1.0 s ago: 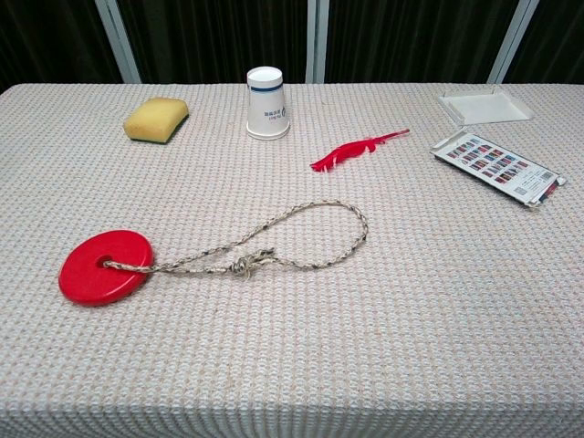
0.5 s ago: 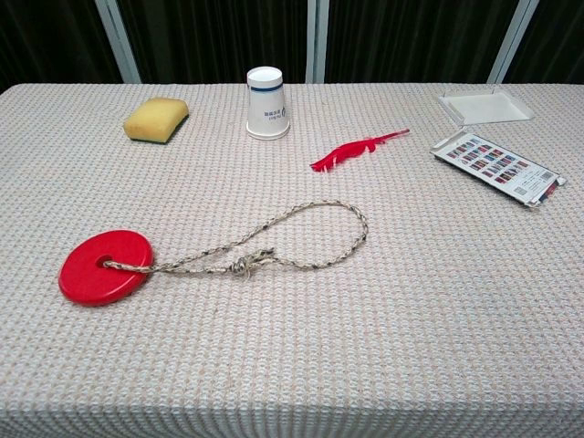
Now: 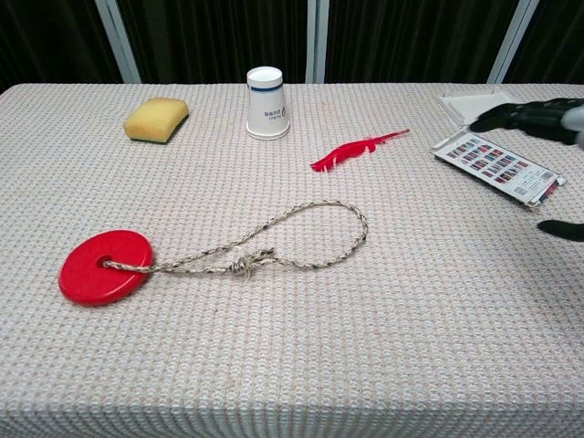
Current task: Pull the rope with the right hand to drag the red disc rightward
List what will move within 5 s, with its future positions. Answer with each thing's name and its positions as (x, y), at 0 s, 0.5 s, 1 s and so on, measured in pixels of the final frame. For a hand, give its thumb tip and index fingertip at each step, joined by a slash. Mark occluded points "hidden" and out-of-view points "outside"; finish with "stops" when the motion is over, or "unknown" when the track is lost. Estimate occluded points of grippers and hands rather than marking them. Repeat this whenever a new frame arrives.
red disc: (106, 267) (106, 267) (106, 267) (106, 267) (106, 267) (107, 267) (107, 267) (107, 267) (168, 260) (319, 241) (483, 229)
knotted rope loop: (251, 246) (251, 246) (251, 246) (251, 248) (250, 251) (250, 254) (249, 251) (245, 243) (309, 227) (461, 208) (543, 213)
right robot hand: (538, 225)/(470, 128) (354, 262)/(279, 185) (300, 283)/(234, 215) (290, 297)/(227, 230) (285, 295)/(222, 232) (288, 290)/(226, 227) (292, 278)/(243, 230) (311, 235)/(308, 237) (345, 216)/(341, 219) outside outside

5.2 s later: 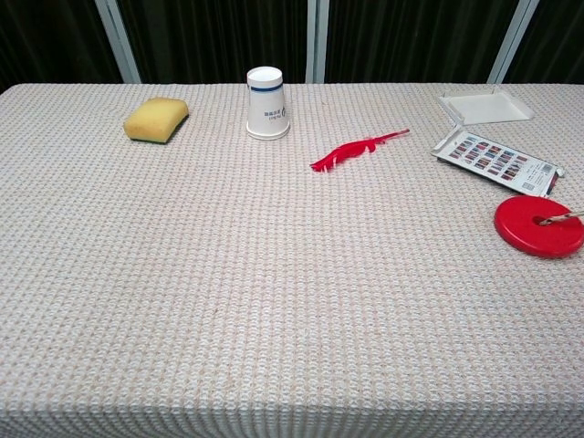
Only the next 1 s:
red disc: (539, 226) (573, 227) (575, 227)
knotted rope loop: (562, 217) (579, 222) (580, 223)

